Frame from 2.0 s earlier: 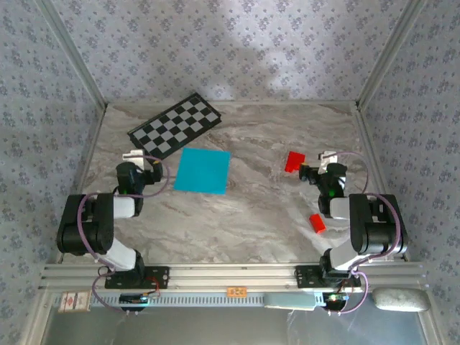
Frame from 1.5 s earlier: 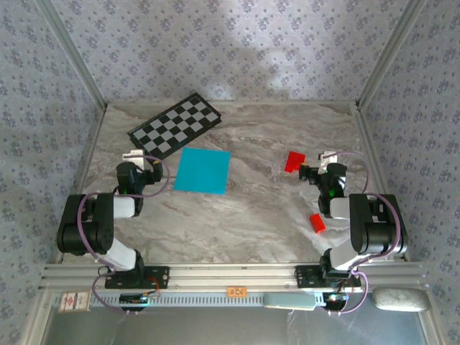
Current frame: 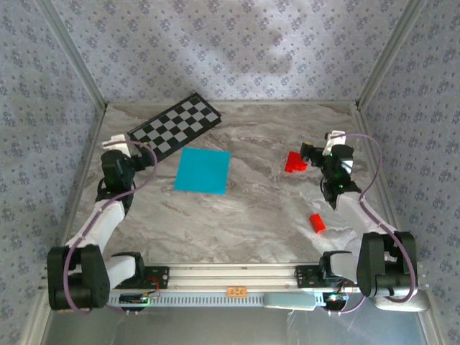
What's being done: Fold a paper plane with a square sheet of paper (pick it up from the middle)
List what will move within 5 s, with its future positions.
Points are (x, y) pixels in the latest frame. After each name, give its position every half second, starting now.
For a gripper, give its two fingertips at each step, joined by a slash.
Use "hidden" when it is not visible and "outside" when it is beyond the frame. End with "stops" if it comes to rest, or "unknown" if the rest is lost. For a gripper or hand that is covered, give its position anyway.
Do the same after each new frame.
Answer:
blue square paper sheet: (203, 170) (203, 170) (215, 184) (228, 197) (238, 208) (239, 208) (236, 209) (224, 210) (224, 210) (223, 210) (225, 206)
robot's left gripper: (118, 152)/(144, 145) (132, 158)/(153, 148) (138, 163)/(158, 151) (145, 168)/(164, 157) (174, 181)/(195, 170) (219, 196)/(242, 191) (217, 203)/(240, 202) (208, 198)/(230, 202) (214, 205)/(238, 207) (214, 207)/(235, 210) (218, 207)/(232, 209)
robot's right gripper: (308, 144)/(334, 146) (251, 145)/(272, 148) (202, 172)/(218, 173) (210, 185)/(226, 185) (237, 207)/(255, 209) (272, 175)/(291, 186) (277, 175)/(295, 186) stops

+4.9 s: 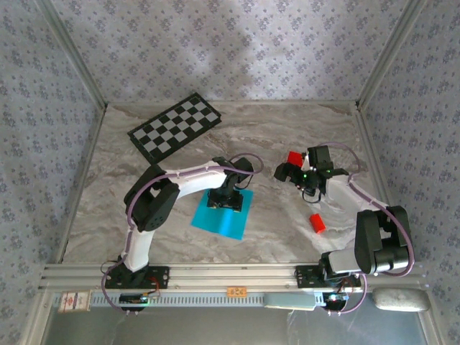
blue square paper sheet: (223, 210) (231, 191) (232, 191) (229, 195) (227, 196) stops
robot's left gripper: (216, 207)/(233, 210) (226, 189)/(232, 188) (229, 187)/(233, 185) (219, 196)/(223, 194) (217, 195)/(222, 194) (216, 195)/(224, 192) (210, 203)/(220, 198) stops
robot's right gripper: (278, 175)/(297, 185) (275, 172)/(293, 183) (257, 179)/(271, 186) (241, 189)/(249, 191) (235, 192)/(239, 193) (235, 197)/(238, 198) (235, 197)/(238, 198) (240, 184)/(246, 187) (246, 188)/(251, 191) stops

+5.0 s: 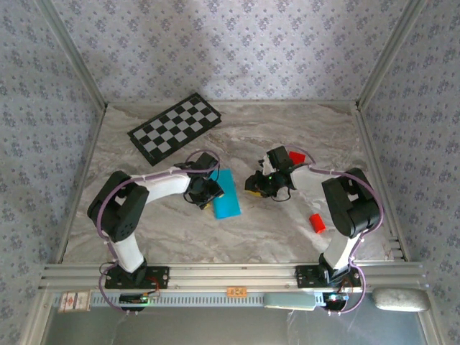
robot's left gripper: (209, 204)/(219, 197) (209, 205)/(219, 198) (209, 205)/(220, 198) (209, 206)/(220, 199) (209, 202)/(220, 195) (215, 186)/(221, 182) (224, 199)/(226, 197) (216, 203)/(218, 202) (218, 189)/(221, 188) (213, 193)/(216, 191) (216, 187)/(217, 186)
robot's right gripper: (245, 189)/(250, 192) (233, 191)/(236, 193) (230, 191)/(233, 192) (230, 194)/(233, 195) (232, 195)/(235, 196) (233, 196)/(235, 196) stops

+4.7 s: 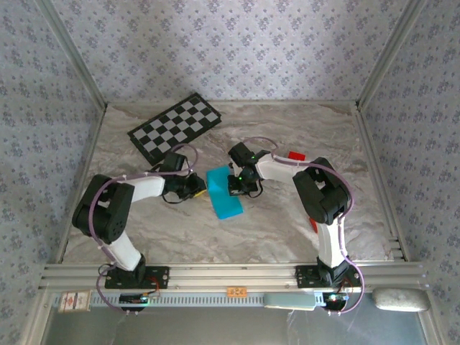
robot's left gripper: (204, 191)/(206, 189) (218, 186)/(220, 185) (202, 178)/(203, 177) (215, 172)/(216, 171) (204, 172)/(205, 171) (213, 175)/(215, 174) (225, 203)/(226, 202) (216, 214)/(217, 213) (226, 206)/(227, 205) (222, 216)/(222, 216) (205, 206)/(208, 204)

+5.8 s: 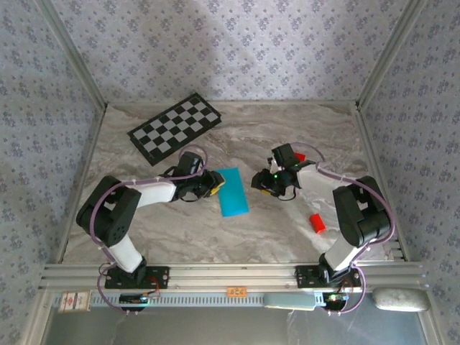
robot's right gripper: (253, 186)/(262, 190) (248, 192)/(256, 196) (244, 202)/(253, 206) (242, 206)/(249, 208) (241, 203)/(247, 206) (240, 202)/(247, 205) (239, 199)/(244, 202) (242, 202)/(245, 204) (246, 208)/(247, 208) (248, 205)/(248, 205) (250, 204)/(250, 204)

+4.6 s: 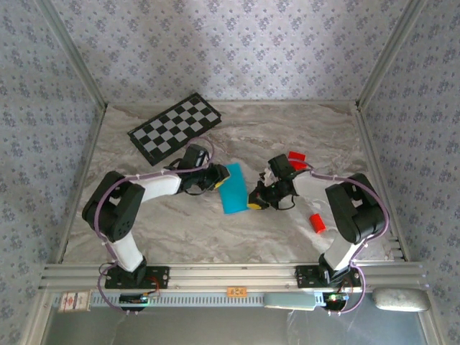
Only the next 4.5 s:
blue square paper sheet: (233, 188) (237, 188) (239, 187) stops
robot's right gripper: (248, 205)/(248, 205) (250, 204)/(250, 204) (246, 195)/(246, 195) (239, 192)/(239, 192) (239, 194)/(239, 194) (234, 189)/(235, 189) stops

